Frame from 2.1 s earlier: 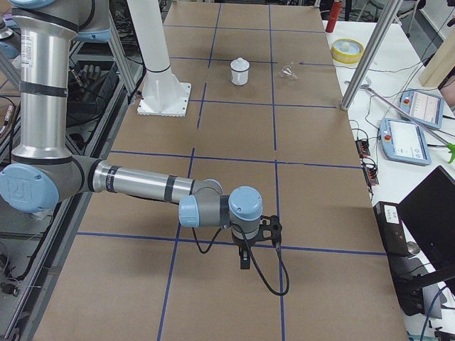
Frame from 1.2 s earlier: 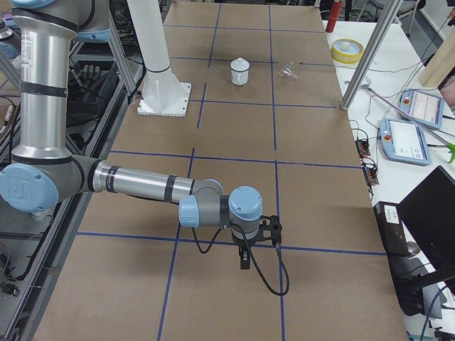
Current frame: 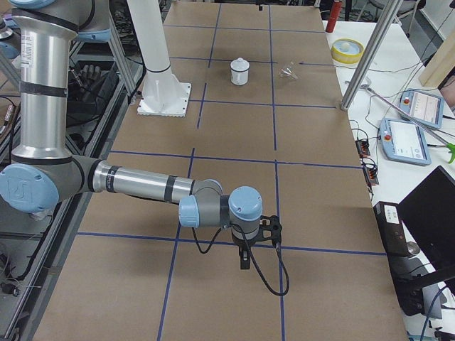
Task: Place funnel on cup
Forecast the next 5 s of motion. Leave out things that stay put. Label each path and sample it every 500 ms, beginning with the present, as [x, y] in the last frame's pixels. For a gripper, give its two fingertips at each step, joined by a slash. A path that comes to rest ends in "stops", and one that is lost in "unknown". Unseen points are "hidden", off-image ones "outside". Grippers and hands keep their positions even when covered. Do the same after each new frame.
robot's left gripper: [256, 13]/[259, 18] [251, 33]/[257, 38] [240, 48]/[247, 54] [238, 54]/[246, 61] [237, 58]/[243, 65] [236, 60]/[242, 66] [237, 63]/[240, 66] [238, 63]/[240, 66] [238, 64]/[240, 67] [238, 64]/[241, 67] [243, 54]/[246, 56]

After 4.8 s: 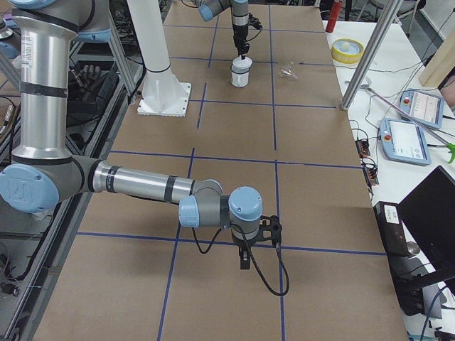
white lid with knob: [242, 62] [241, 54] [239, 47] [235, 54] [230, 61] [227, 66] stops
robot's left gripper: [240, 60]/[243, 63] [243, 46]/[246, 48] [236, 47]/[238, 49] [229, 60]/[231, 63] [227, 63]/[229, 66] [225, 63]/[229, 67] [230, 55]/[237, 61] [250, 52]/[259, 56] [269, 62]/[280, 58] [278, 69]/[288, 63] [284, 68]/[293, 62]

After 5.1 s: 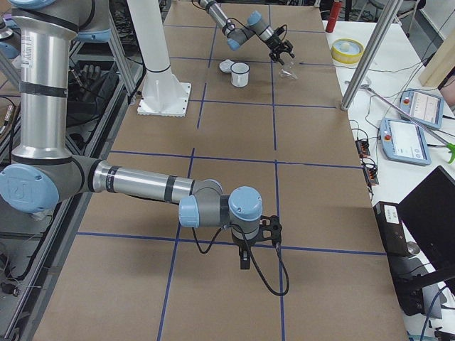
clear funnel: [288, 71] [288, 71] [289, 71] [281, 67] [267, 58] [253, 51] [245, 56] [239, 60] [238, 64] stops
robot's left gripper: [284, 68]/[293, 62] [287, 69]/[295, 64] [292, 69]/[295, 66] [295, 63]/[295, 63] [282, 56]/[282, 55] [262, 53]/[263, 53] [253, 59]/[254, 59] [245, 69]/[246, 69] [244, 71]/[245, 72] stops

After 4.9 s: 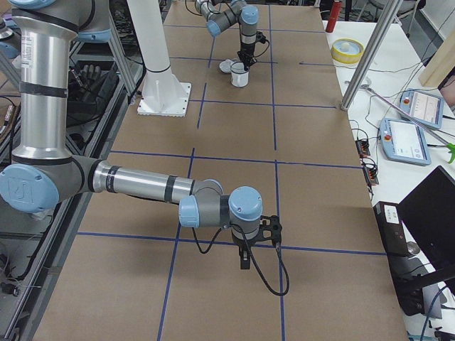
robot's left gripper: [245, 74]/[246, 74] [243, 72]/[248, 76] [244, 63]/[253, 70] [261, 36]/[265, 44] [269, 1]/[269, 9] outside outside outside outside outside outside/[254, 0]

